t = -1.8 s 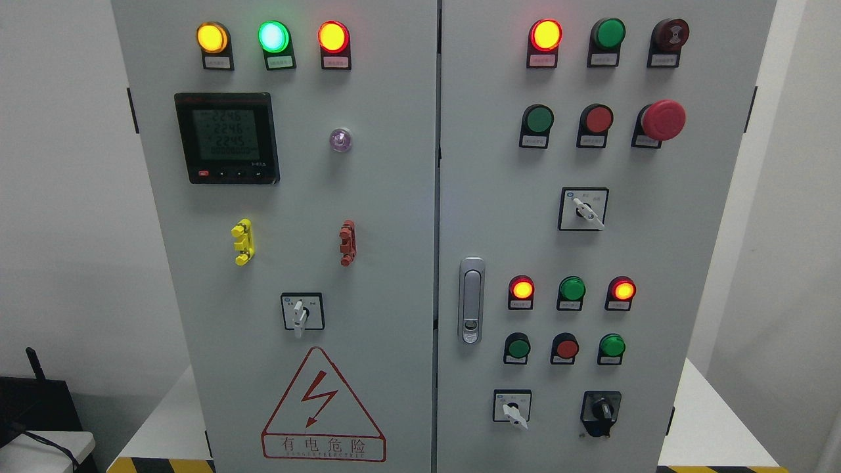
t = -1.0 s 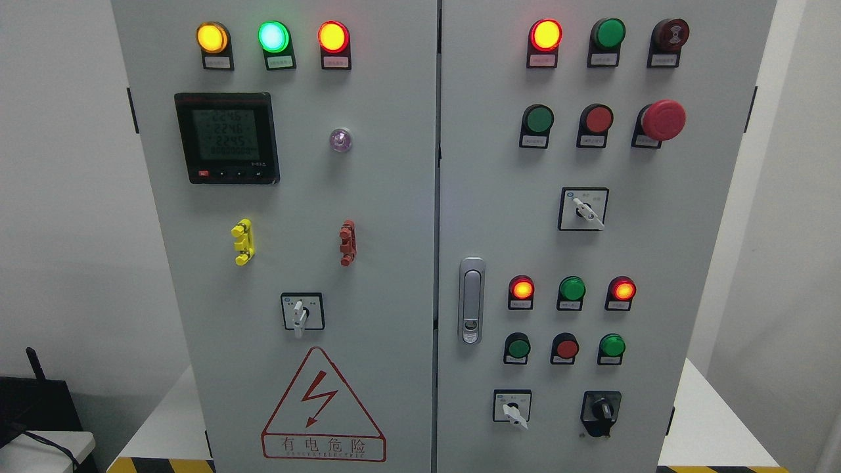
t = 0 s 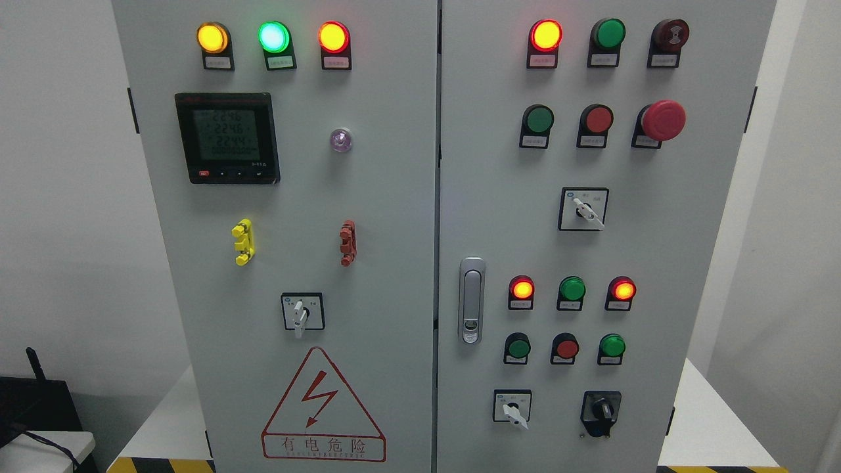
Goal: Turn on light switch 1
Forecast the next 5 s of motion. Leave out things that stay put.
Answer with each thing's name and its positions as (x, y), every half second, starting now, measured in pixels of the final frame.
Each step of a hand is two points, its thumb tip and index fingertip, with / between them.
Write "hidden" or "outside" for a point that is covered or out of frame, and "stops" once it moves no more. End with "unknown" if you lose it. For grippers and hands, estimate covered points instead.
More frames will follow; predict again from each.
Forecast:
grey robot hand: outside outside outside outside outside outside outside (162, 433)/(165, 451) (215, 411)/(211, 422) (267, 389)/(257, 393) (293, 372)/(278, 376)

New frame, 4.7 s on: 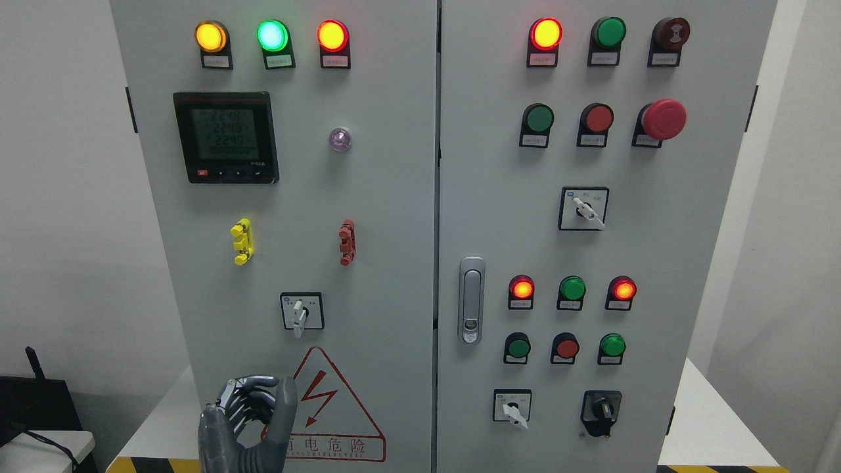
grey robot hand: (289, 380)/(276, 381) (296, 366)/(280, 371) (302, 353)/(284, 362) (306, 344)/(285, 356) (307, 332)/(287, 345) (307, 322)/(289, 335) (310, 314)/(291, 327) stops

